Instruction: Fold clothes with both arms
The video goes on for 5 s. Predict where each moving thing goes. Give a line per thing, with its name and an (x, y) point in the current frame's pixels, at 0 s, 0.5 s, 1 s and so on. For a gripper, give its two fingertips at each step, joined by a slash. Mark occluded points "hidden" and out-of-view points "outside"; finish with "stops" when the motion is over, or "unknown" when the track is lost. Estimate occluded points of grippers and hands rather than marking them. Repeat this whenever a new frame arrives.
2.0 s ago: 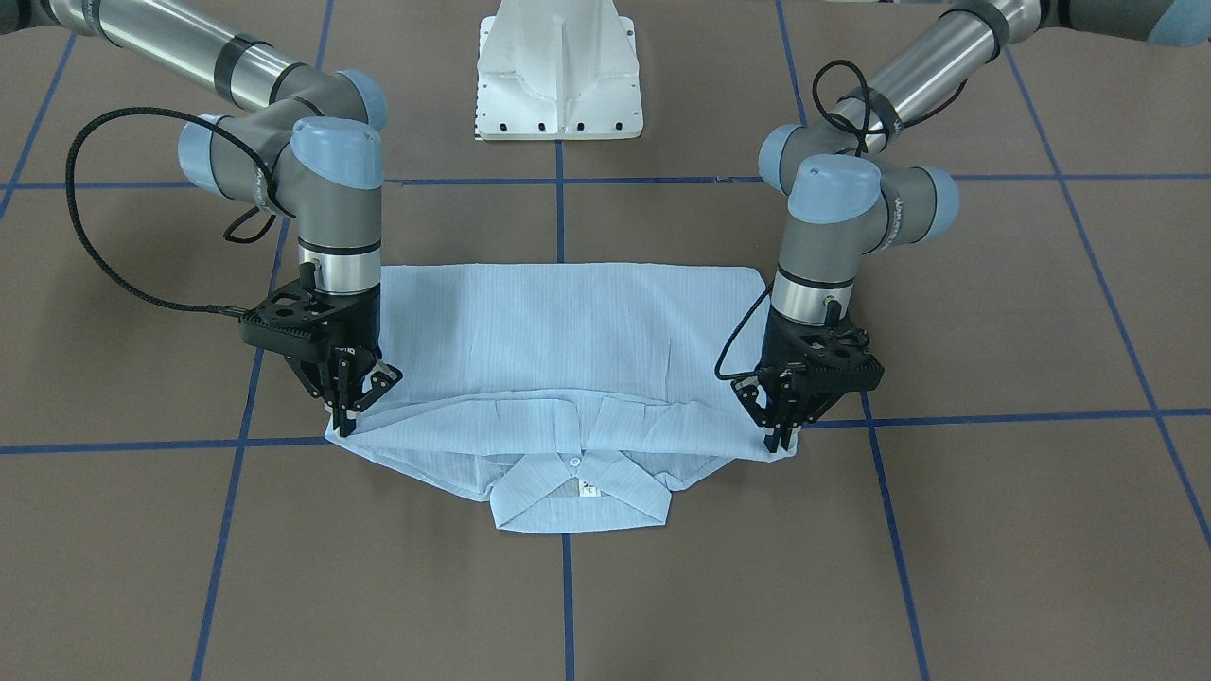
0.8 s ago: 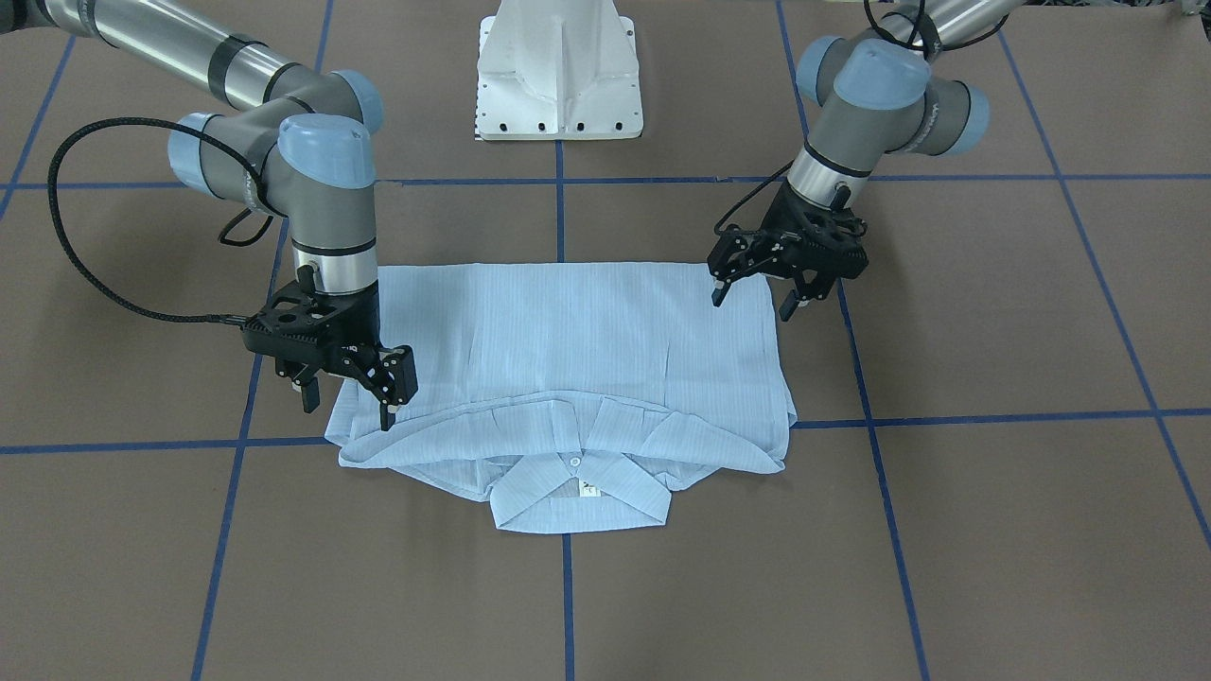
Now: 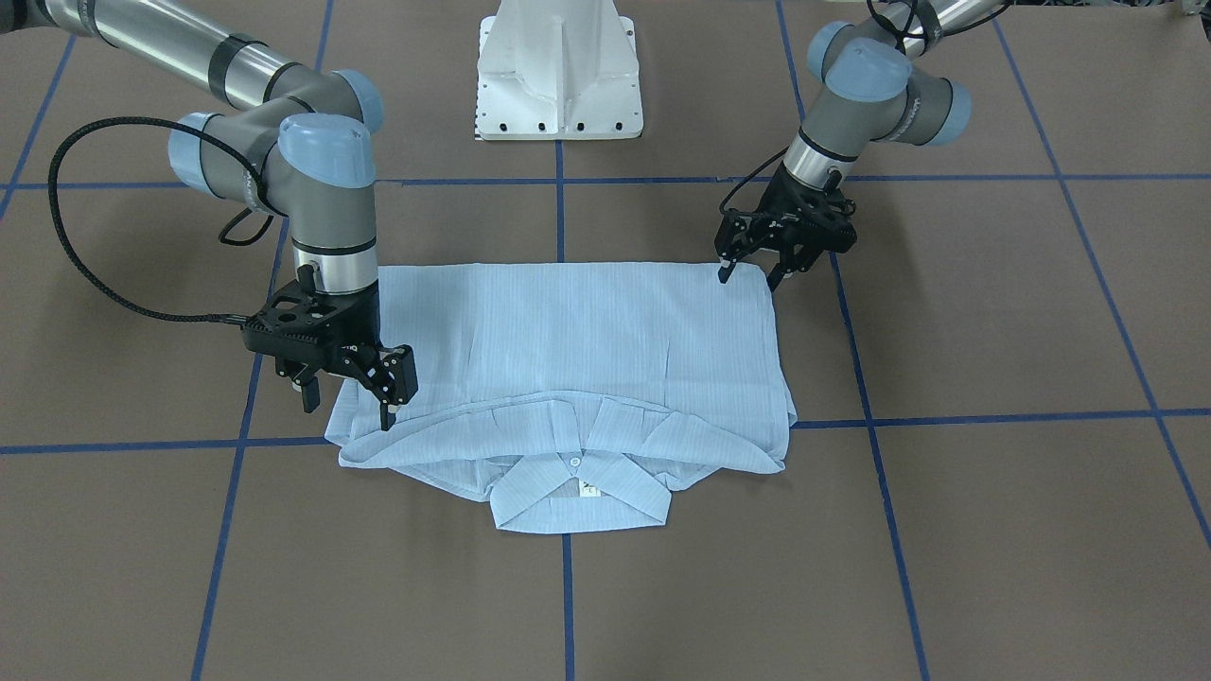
light blue collared shirt: (566, 382) (566, 382) (566, 382) (588, 397) (636, 429) (684, 462) (715, 482) stops
robot's left gripper: (769, 290)/(720, 281) (746, 288)/(729, 284) (752, 290)/(751, 290) (854, 382)/(854, 382) (916, 563)/(915, 563) (922, 636)/(900, 636) (969, 599)/(890, 589) (966, 586)/(880, 573) stops
robot's right gripper: (386, 427)/(316, 410) (386, 427)/(316, 411) (385, 427)/(315, 411) (392, 424)/(322, 408) (411, 413)/(340, 399) (442, 397)/(371, 387) (518, 433)/(451, 417) (564, 456)/(510, 438) (557, 454)/(516, 440) (565, 454)/(529, 441) (566, 454)/(533, 442)

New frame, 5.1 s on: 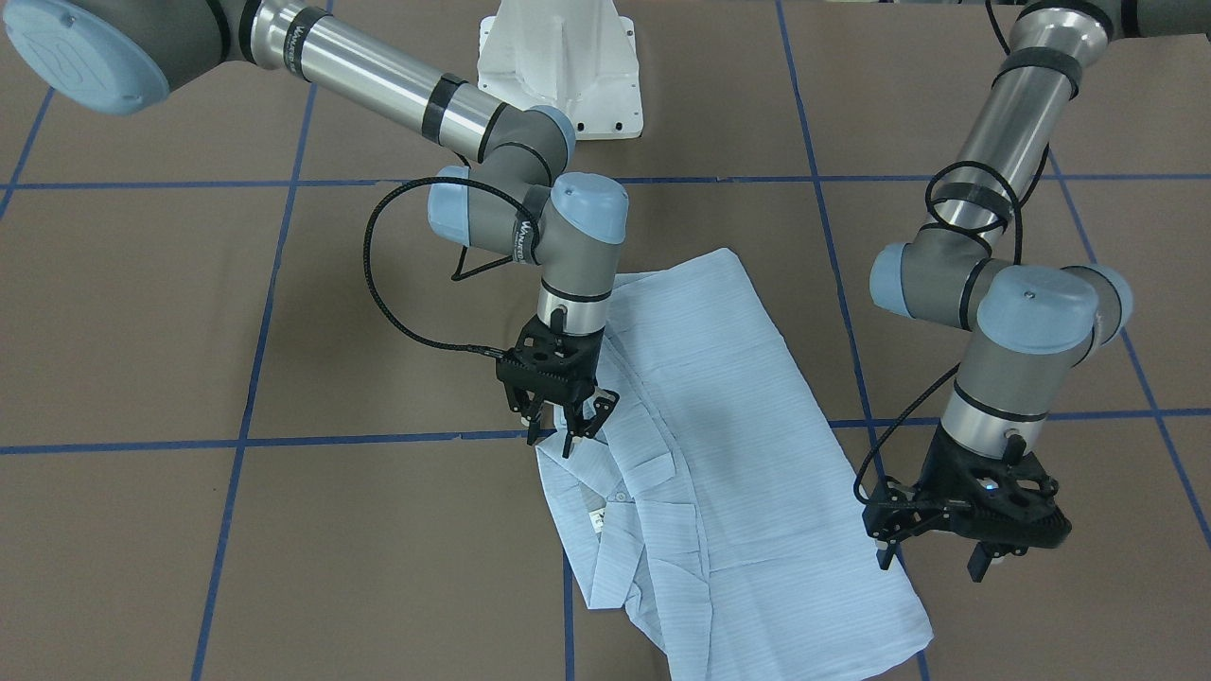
light blue collared shirt: (715, 482) (715, 482) (716, 482) (717, 482) (692, 476) (652, 465) (626, 458) stops
robot's left gripper: (968, 577)/(883, 565) (968, 575)/(884, 563) (968, 574)/(884, 562) (966, 574)/(882, 561) (958, 570)/(874, 556) (953, 566)/(870, 553) (952, 564)/(869, 551) (947, 561)/(865, 546) (932, 545)/(853, 527) (929, 538)/(851, 519) (929, 537)/(852, 518)
robot's right gripper: (566, 454)/(533, 442) (561, 454)/(534, 445) (558, 455)/(543, 449) (556, 451)/(556, 451) (535, 410)/(535, 410) (471, 364)/(471, 364) (488, 363)/(471, 360) (575, 392)/(507, 376) (603, 415)/(536, 403) stops

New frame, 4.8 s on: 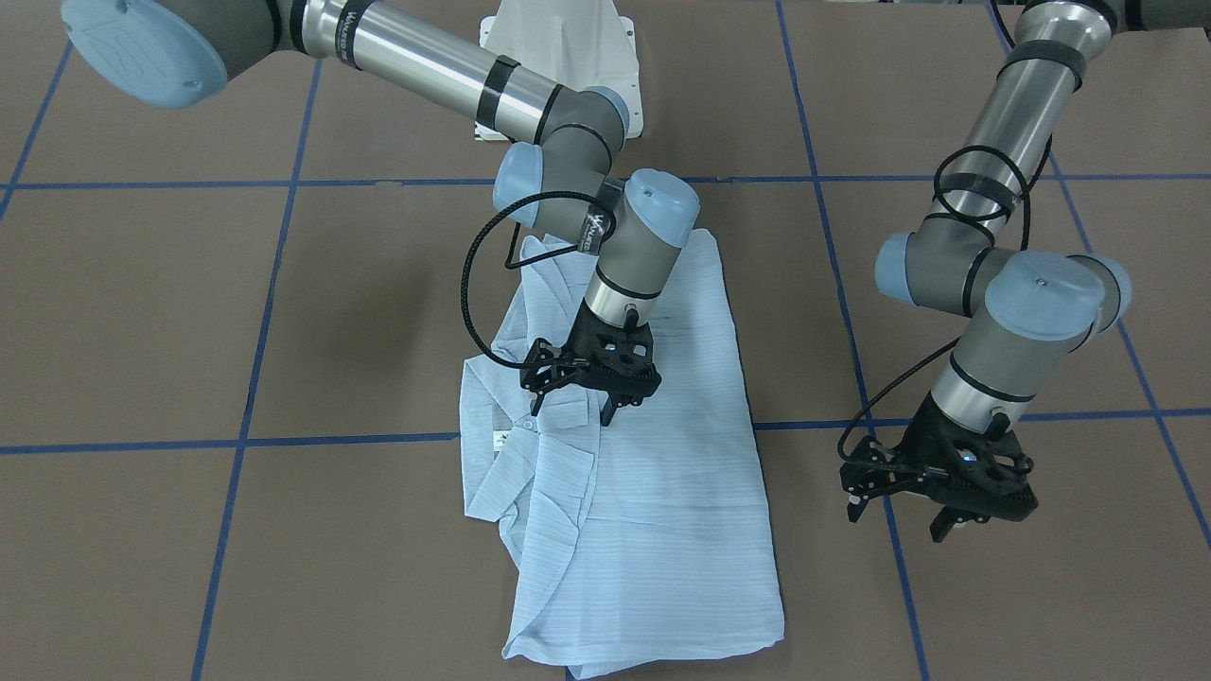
robot's left gripper: (929, 537)/(852, 518) (929, 537)/(853, 517) (930, 536)/(853, 517) (932, 534)/(856, 514) (928, 527)/(851, 506) (873, 449)/(804, 429) (791, 294)/(735, 272) (743, 234)/(693, 221) (723, 247)/(679, 243) stops
robot's right gripper: (600, 421)/(536, 412) (588, 419)/(525, 412) (546, 419)/(482, 411) (452, 408)/(384, 402) (452, 377)/(374, 374) (481, 305)/(406, 300) (514, 268)/(449, 263) (512, 256)/(453, 256) stops

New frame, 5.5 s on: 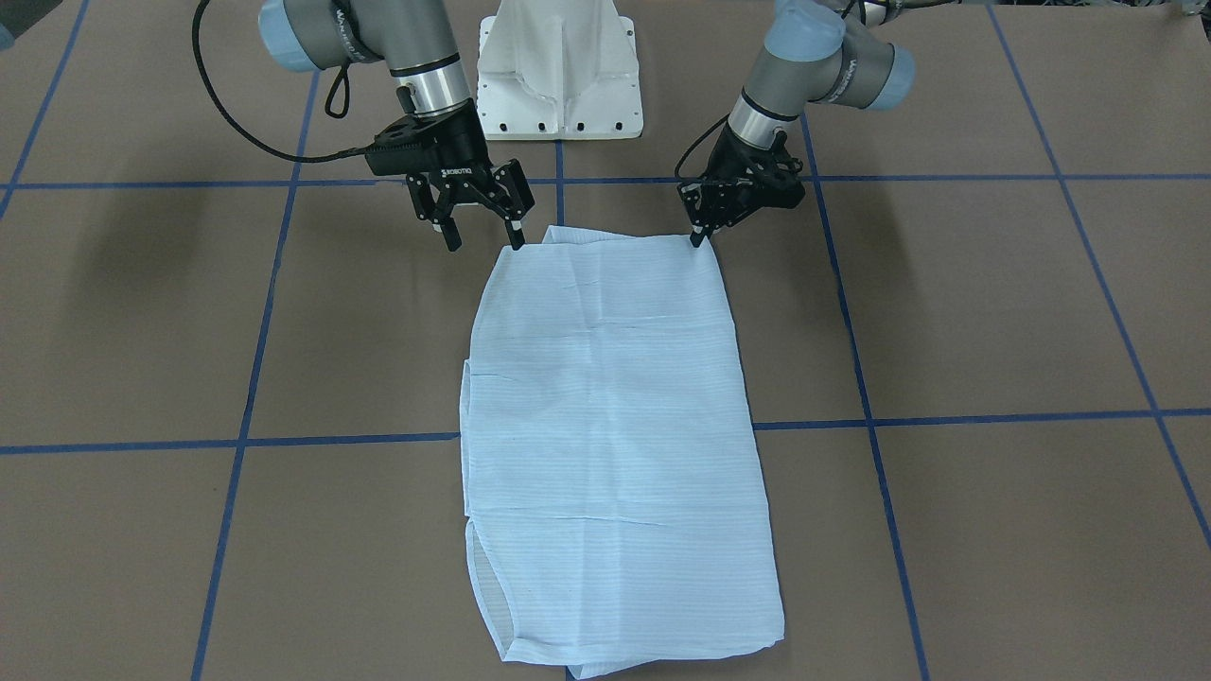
robot's left gripper: (701, 247)/(689, 246) (691, 246)/(691, 246) (691, 245)/(690, 245) (691, 244)/(690, 244) (690, 243)/(689, 243) (680, 241)/(679, 241) (660, 236)/(660, 236) (644, 226)/(644, 226) stops
robot's right gripper: (518, 249)/(459, 250) (533, 231)/(481, 224) (555, 226)/(507, 207) (571, 239)/(524, 215) (566, 252)/(517, 228) (554, 251)/(509, 230) (521, 236)/(475, 217) (521, 234)/(474, 216) (552, 247)/(505, 227) (559, 258)/(514, 237) (557, 258)/(514, 236)

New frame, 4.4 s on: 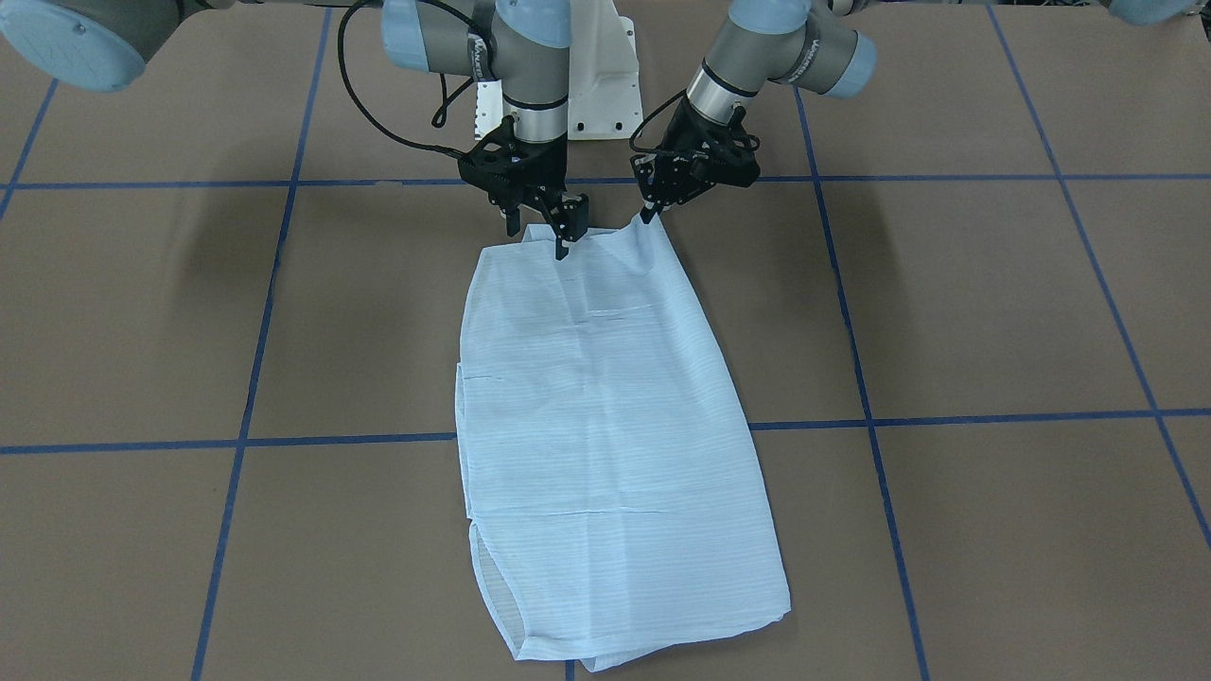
light blue collared shirt: (609, 452) (609, 452) (609, 452) (609, 452) (609, 452) (609, 452) (605, 431) (592, 372) (579, 313) (580, 333) (587, 361)
robot's left gripper: (645, 223)/(644, 223) (646, 224)/(645, 224) (647, 224)/(646, 224) (647, 224)/(646, 224) (647, 224)/(646, 224) (646, 224)/(645, 224) (640, 216)/(640, 216) (622, 154)/(622, 154) (618, 86)/(617, 86) (647, 160)/(646, 160) (702, 295)/(702, 295)
robot's right gripper: (560, 257)/(515, 235) (557, 259)/(514, 237) (557, 254)/(517, 233) (558, 250)/(520, 229) (555, 248)/(526, 231) (542, 243)/(541, 242) (542, 233)/(541, 232) (508, 186)/(507, 186) (490, 108)/(489, 108) (509, 171)/(508, 171) (546, 311)/(546, 311)

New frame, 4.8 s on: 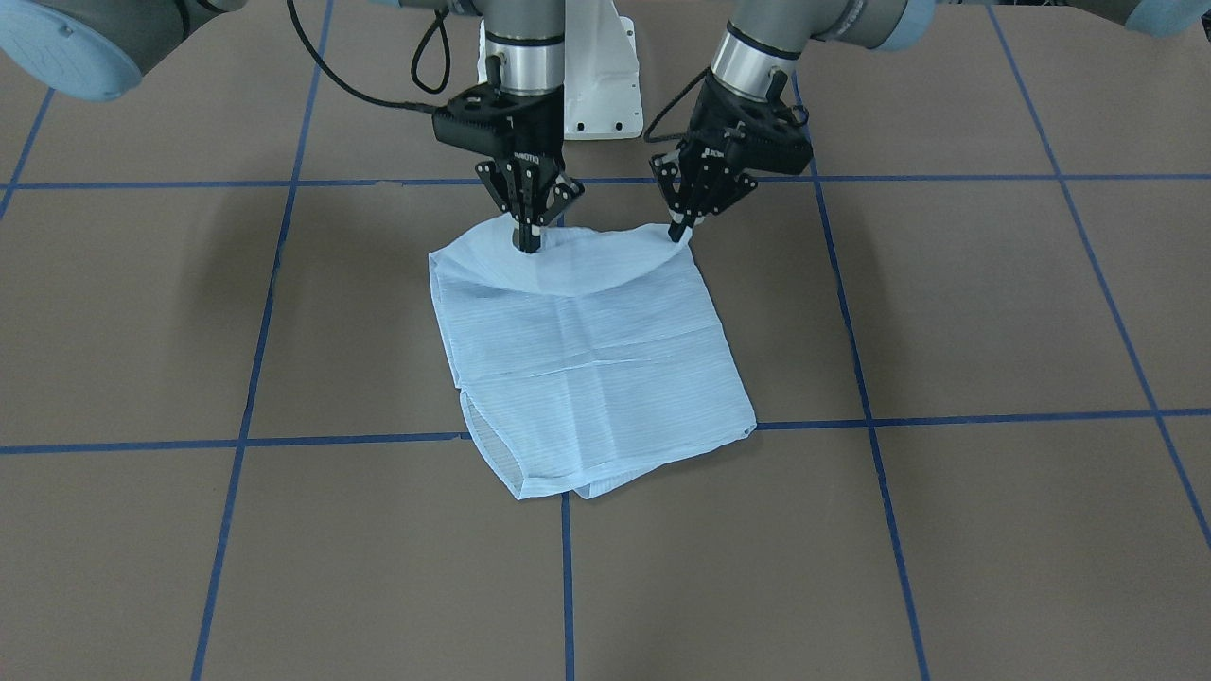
light blue collared shirt: (583, 356) (592, 370) (601, 384) stops
robot's left gripper: (677, 244)/(676, 244) (726, 349)/(725, 349) (745, 420)/(744, 420) (765, 442)/(740, 443) (790, 422)/(720, 412) (799, 397)/(728, 382) (908, 364)/(834, 339) (1162, 329)/(1073, 297) outside outside outside
robot's right gripper: (532, 255)/(531, 255) (567, 369)/(566, 369) (561, 425)/(560, 425) (577, 456)/(549, 449) (603, 448)/(530, 431) (509, 388)/(438, 377) (353, 374)/(267, 373) (21, 373)/outside outside outside outside

